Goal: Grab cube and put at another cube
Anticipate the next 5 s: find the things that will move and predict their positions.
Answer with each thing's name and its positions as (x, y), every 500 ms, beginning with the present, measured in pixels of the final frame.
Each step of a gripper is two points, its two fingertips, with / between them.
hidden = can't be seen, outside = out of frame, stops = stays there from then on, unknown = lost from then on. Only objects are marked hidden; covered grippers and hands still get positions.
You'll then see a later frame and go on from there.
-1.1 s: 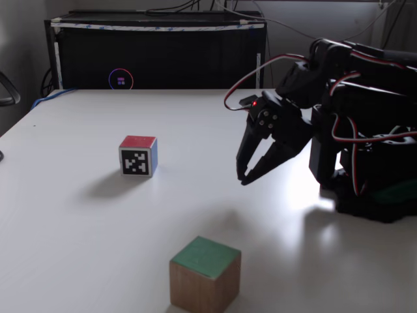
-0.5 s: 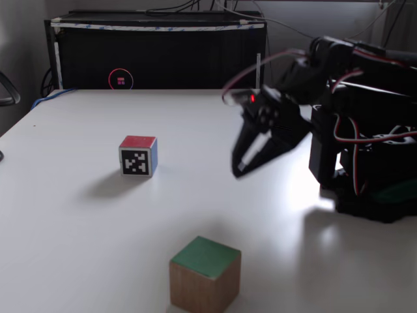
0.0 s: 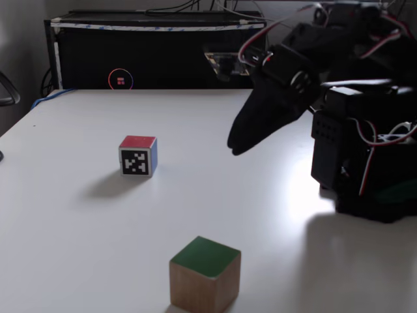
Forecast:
wooden cube with green top: (205, 276) (205, 276) (205, 276) (205, 276) (207, 274) (199, 260) (183, 188) (163, 106) (156, 109) (149, 112) (148, 113)
gripper: (234, 155)/(231, 151) (237, 167)/(223, 164) (229, 226)/(195, 246) (229, 252)/(192, 282) (223, 267)/(187, 299) (211, 273)/(185, 293) (187, 190)/(156, 188) (173, 116)/(145, 103) (159, 110)/(132, 97) (159, 120)/(133, 110) (159, 121)/(132, 111)

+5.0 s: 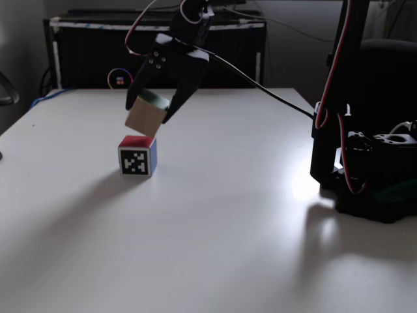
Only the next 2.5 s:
wooden cube with green top: (148, 113) (142, 118) (139, 126) stops
gripper: (159, 122)/(132, 112) (153, 129)/(127, 119) (156, 130)/(120, 119) (164, 118)/(119, 103) (208, 133)/(207, 131) (231, 178)/(231, 178)

